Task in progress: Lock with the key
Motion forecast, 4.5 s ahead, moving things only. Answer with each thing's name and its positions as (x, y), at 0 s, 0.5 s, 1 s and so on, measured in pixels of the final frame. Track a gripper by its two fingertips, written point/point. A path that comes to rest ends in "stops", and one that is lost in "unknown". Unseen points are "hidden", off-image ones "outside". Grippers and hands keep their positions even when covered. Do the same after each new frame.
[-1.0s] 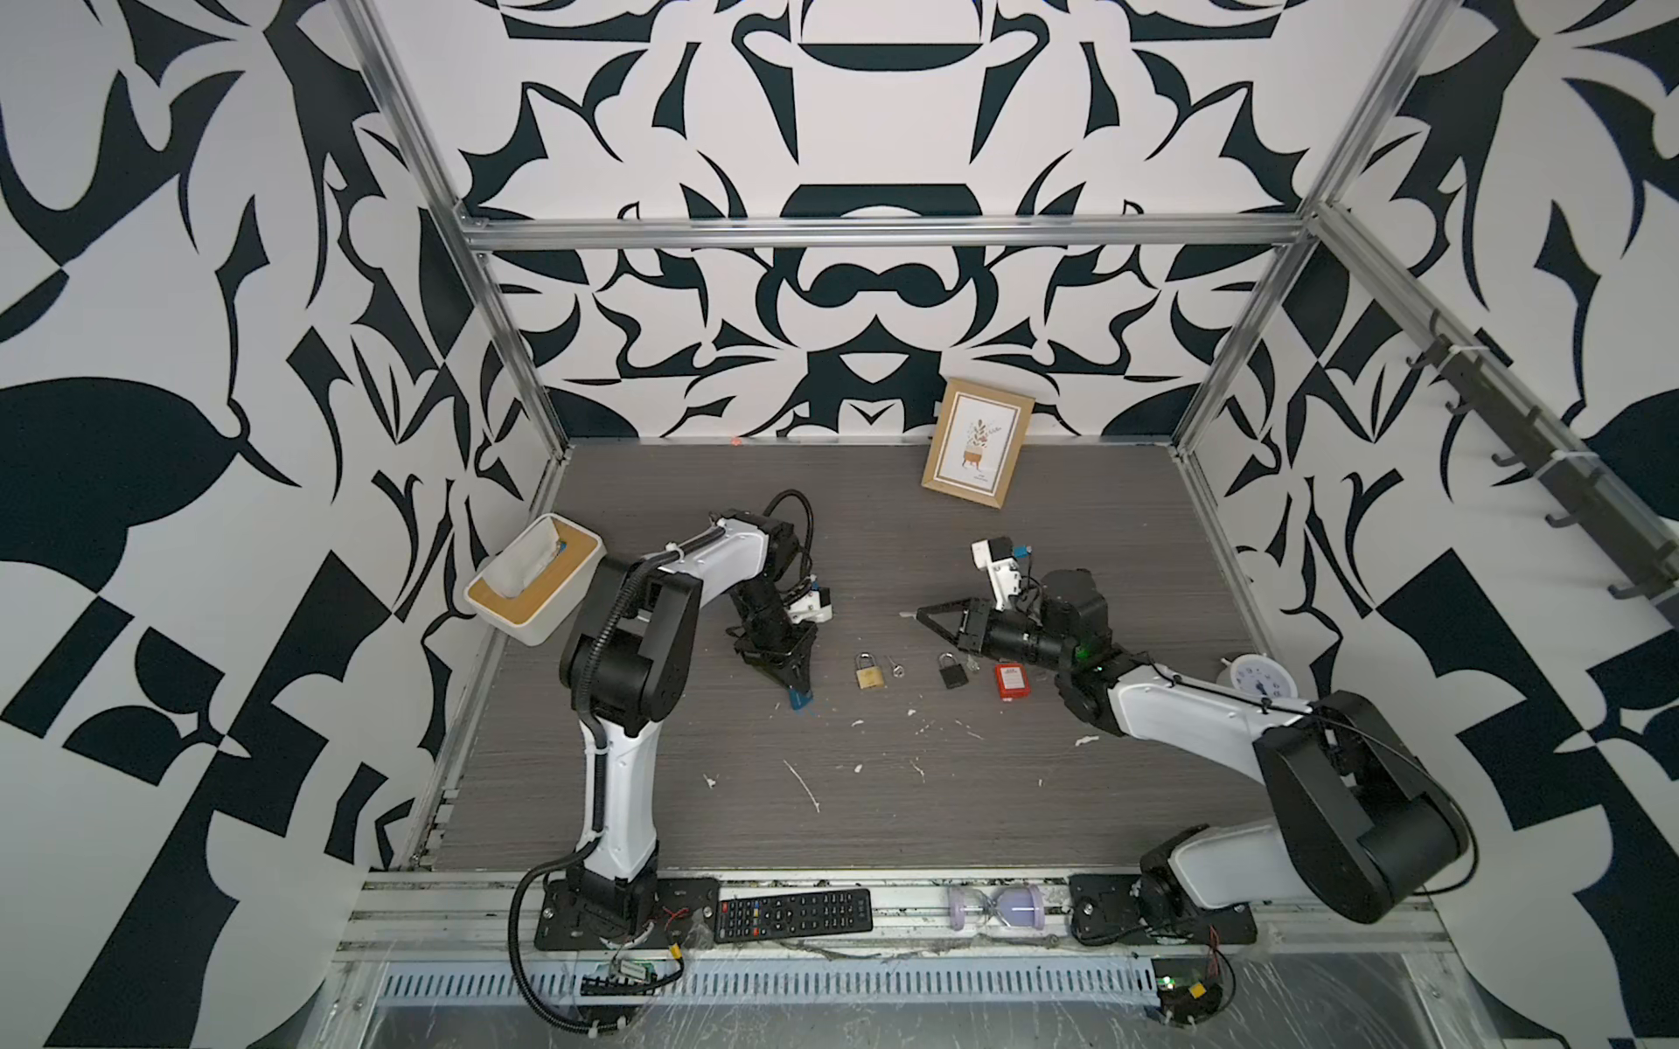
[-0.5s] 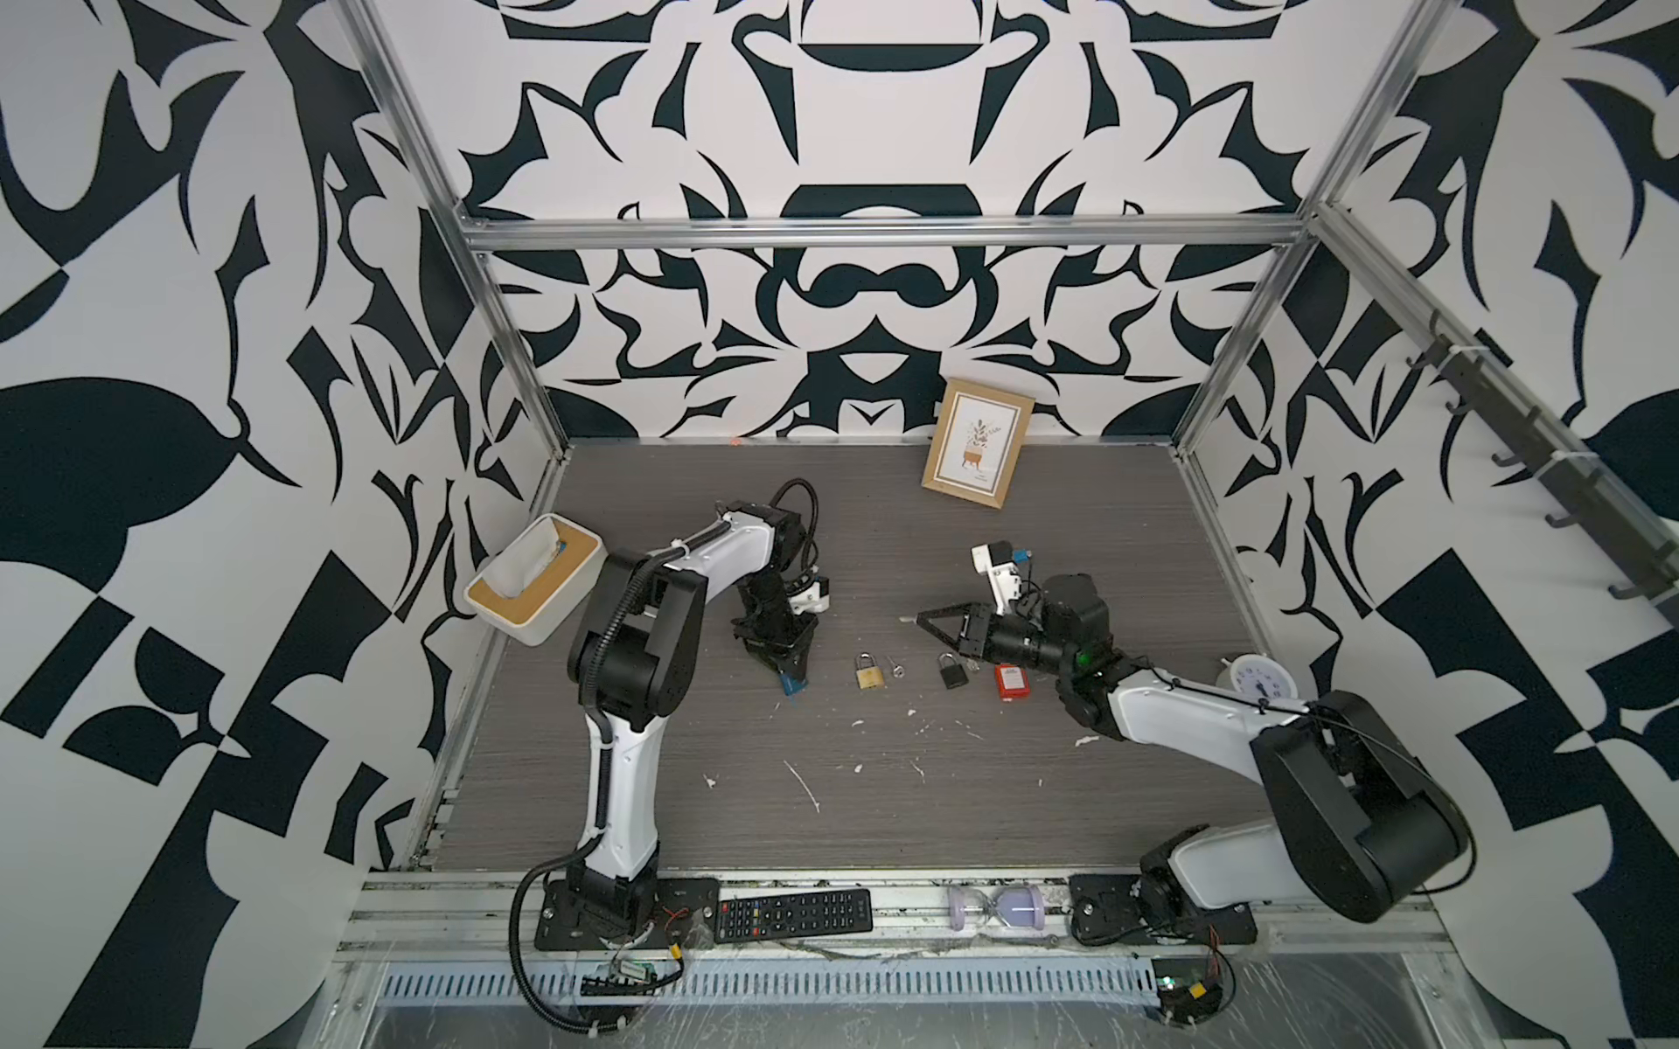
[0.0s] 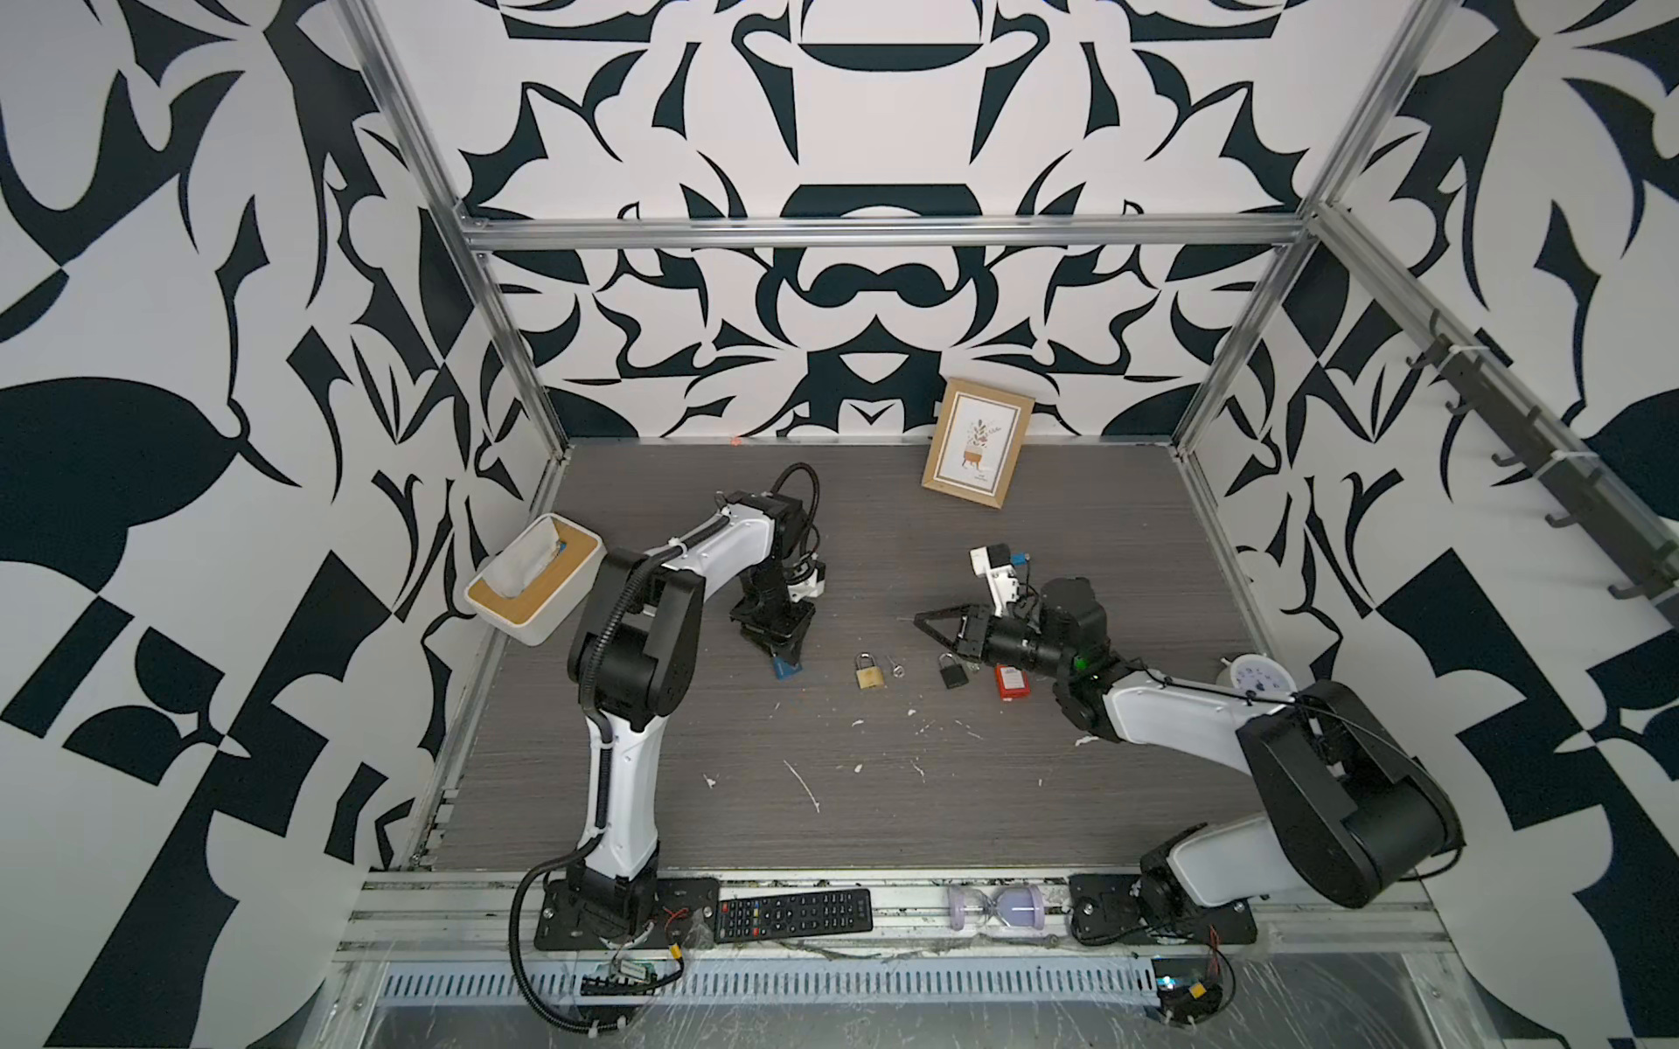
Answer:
robot's left gripper: (775, 655)/(793, 662) (773, 642)/(796, 651) (759, 611)/(786, 619) (753, 614)/(784, 608) (750, 610)/(783, 605) (754, 619)/(787, 613) (695, 606)/(762, 596) (587, 625)/(656, 608) (617, 599)/(681, 588) (625, 596)/(689, 588)
robot's right gripper: (916, 620)/(916, 620) (887, 640)/(888, 640) (864, 657)/(864, 657) (838, 639)/(839, 639) (824, 643)/(825, 644) (805, 659)/(815, 666) (859, 640)/(889, 643) (991, 597)/(1063, 590) (1079, 617)/(1149, 619) (1064, 603)/(1131, 605)

